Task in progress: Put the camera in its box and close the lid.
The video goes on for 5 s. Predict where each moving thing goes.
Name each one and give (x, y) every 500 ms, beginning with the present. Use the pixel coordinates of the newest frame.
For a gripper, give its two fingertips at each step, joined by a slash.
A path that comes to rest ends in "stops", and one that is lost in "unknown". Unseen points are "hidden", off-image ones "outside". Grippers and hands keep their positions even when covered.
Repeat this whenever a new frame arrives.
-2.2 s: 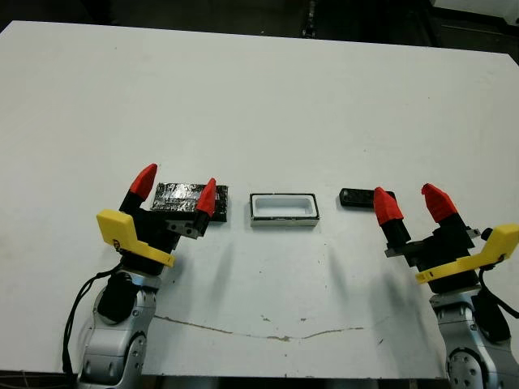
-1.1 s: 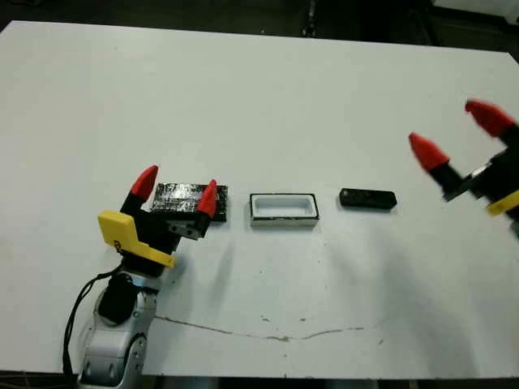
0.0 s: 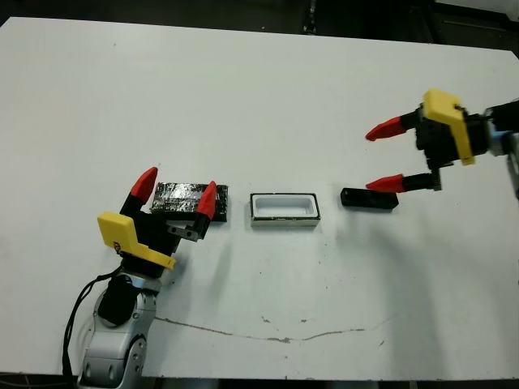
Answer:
small black camera: (368, 199) (368, 199) (368, 199) (368, 197) (362, 185) (334, 156) (287, 173) (276, 189) (280, 195) (286, 198) (292, 200)
right gripper: (366, 186)/(366, 137) (351, 202)/(349, 156) (352, 205)/(350, 171) (351, 206)/(350, 184) (344, 191)/(345, 173) (315, 159)/(320, 138) (270, 181)/(270, 158) (259, 198)/(258, 176) (263, 203)/(262, 182) (269, 205)/(269, 185) (275, 207)/(276, 187)

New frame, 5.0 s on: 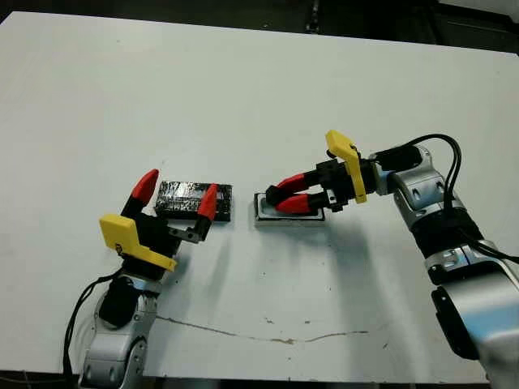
glossy black box lid: (190, 202) (190, 202) (190, 202) (190, 202) (190, 202) (190, 202) (190, 202) (190, 202) (190, 202) (192, 199) (205, 191)
left gripper: (157, 169)/(215, 183) (158, 170)/(215, 184) (149, 164)/(208, 180) (134, 125)/(192, 164) (153, 102)/(188, 166) (202, 149)/(201, 210) (202, 166)/(200, 221) (202, 170)/(198, 223) (197, 179)/(193, 227) (196, 180)/(197, 215) (205, 173)/(210, 204)
right gripper: (275, 207)/(276, 187) (287, 215)/(284, 181) (315, 197)/(320, 150) (353, 180)/(377, 142) (371, 201)/(393, 192) (387, 200)/(392, 199) stops

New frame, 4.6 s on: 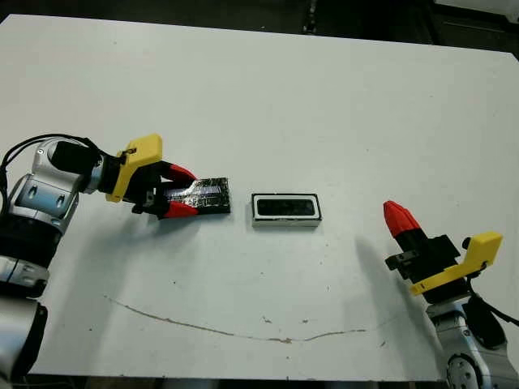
glossy black box lid: (193, 198) (208, 189) (228, 196) (244, 201) (258, 204) (277, 205) (288, 207) (295, 208) stops
left gripper: (196, 180)/(198, 212) (208, 171)/(213, 202) (226, 178)/(233, 208) (242, 184)/(248, 214) (258, 187)/(263, 217) (276, 188)/(283, 218) (288, 189)/(295, 221) (296, 190)/(304, 225) (299, 192)/(307, 230) (302, 192)/(309, 236) (301, 190)/(308, 237)

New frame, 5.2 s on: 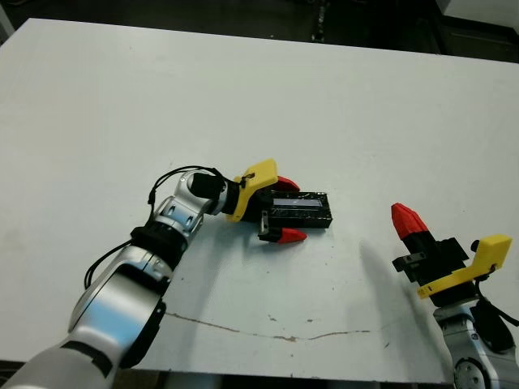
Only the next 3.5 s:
glossy black box lid: (296, 210) (283, 208) stops
left gripper: (299, 190)/(307, 237) (281, 187)/(287, 236) (214, 177)/(226, 221) (249, 158)/(264, 188) (283, 138)/(301, 156) (285, 148)/(299, 160) (277, 166)/(286, 174) (270, 184)/(273, 188)

